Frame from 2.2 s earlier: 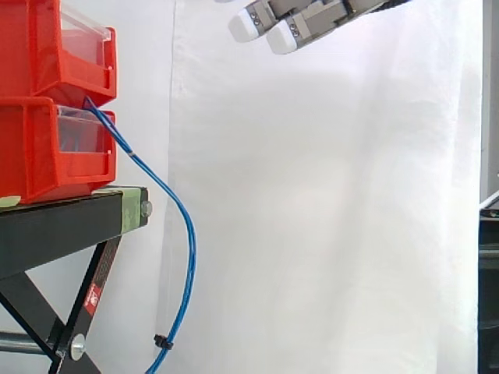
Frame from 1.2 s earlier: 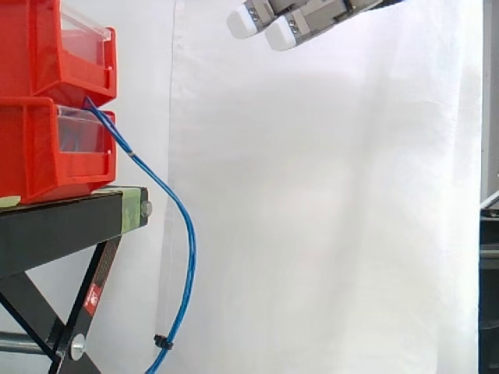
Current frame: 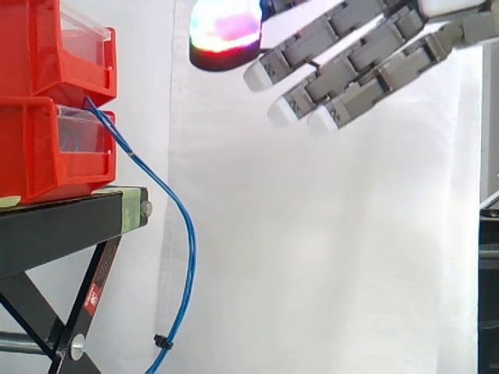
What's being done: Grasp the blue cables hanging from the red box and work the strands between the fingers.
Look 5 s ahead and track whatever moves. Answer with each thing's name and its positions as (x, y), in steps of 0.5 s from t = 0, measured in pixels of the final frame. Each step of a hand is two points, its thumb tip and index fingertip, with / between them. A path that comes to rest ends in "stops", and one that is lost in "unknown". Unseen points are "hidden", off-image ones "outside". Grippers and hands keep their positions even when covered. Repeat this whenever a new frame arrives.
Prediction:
five-fingered robot hand: (331, 0)/(199, 45) (362, 0)/(225, 125) (378, 5)/(240, 173) (380, 16)/(243, 180) (370, 62)/(242, 208) (349, 100)/(232, 228) (322, 126)/(214, 235) (295, 138)/(189, 240) (257, 151)/(149, 252) (224, 172)/(117, 266) (199, 182)/(89, 279)

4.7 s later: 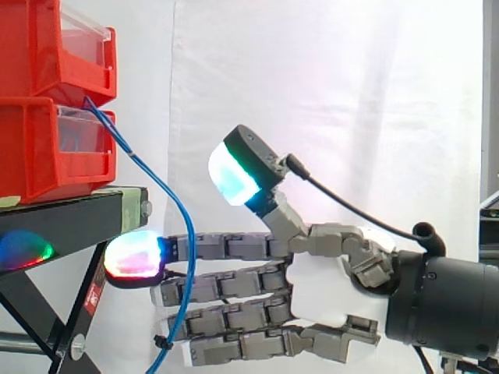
five-fingered robot hand: (214, 166)/(108, 259) (189, 192)/(77, 293) (175, 207)/(58, 312) (182, 178)/(66, 285) (193, 152)/(83, 260) (200, 138)/(93, 251) (202, 133)/(99, 252) (198, 99)/(88, 213) (196, 77)/(83, 194) (195, 84)/(83, 199) (200, 103)/(90, 215)

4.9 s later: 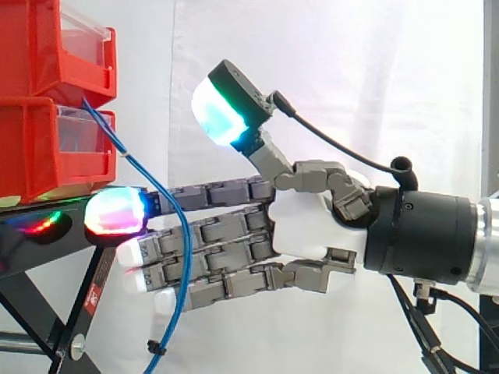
blue cable bundle: (186, 228) (186, 228) (186, 228) (182, 229) (179, 230) (181, 230) (181, 230) (180, 230) (186, 228) (211, 228) (232, 227)
five-fingered robot hand: (197, 102)/(88, 215) (212, 105)/(100, 213) (211, 135)/(88, 232) (213, 132)/(79, 222) (215, 131)/(72, 215) (214, 134)/(72, 218) (209, 142)/(72, 225) (208, 141)/(69, 226) (208, 138)/(68, 221) (208, 137)/(67, 222) (205, 142)/(68, 227)

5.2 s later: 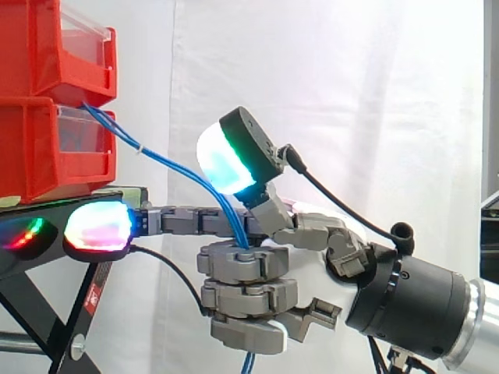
blue cable bundle: (236, 226) (230, 235) (221, 248) (214, 259) (211, 276) (220, 295) (223, 304) stops
five-fingered robot hand: (203, 145)/(68, 229) (192, 162)/(63, 256) (177, 184)/(55, 291) (165, 203)/(50, 317) (152, 231)/(49, 351) (125, 296)/(62, 372) (125, 309)/(66, 372) stops

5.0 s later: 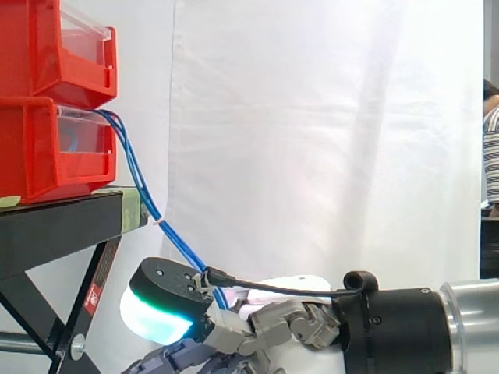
blue cable bundle: (223, 304) (223, 304) (223, 304) (223, 304) (225, 283) (227, 258) (234, 225) (244, 202) (254, 179) (260, 168) (268, 164)
five-fingered robot hand: (126, 309)/(66, 372) (126, 310)/(66, 372) (125, 310)/(66, 372) (125, 309)/(66, 372) (124, 265)/(65, 360) (123, 209)/(64, 343) (129, 154)/(69, 298) (140, 116)/(89, 248) (151, 79)/(109, 198) (159, 68)/(127, 167) (162, 47)/(136, 138)

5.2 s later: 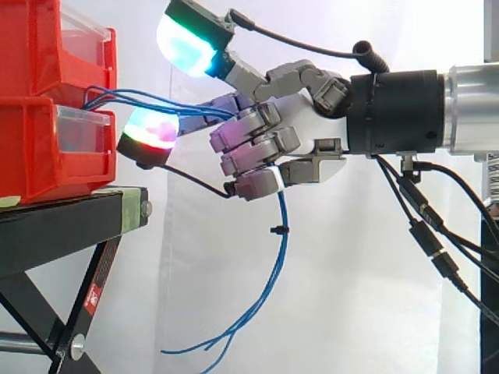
five-fingered robot hand: (163, 38)/(140, 126) (161, 50)/(151, 121) (158, 63)/(157, 119) (155, 78)/(158, 122) (155, 79)/(162, 121) (156, 82)/(141, 124) (156, 86)/(137, 119) (156, 93)/(147, 119) (155, 103)/(149, 128) (155, 108)/(152, 134) (156, 97)/(153, 126)

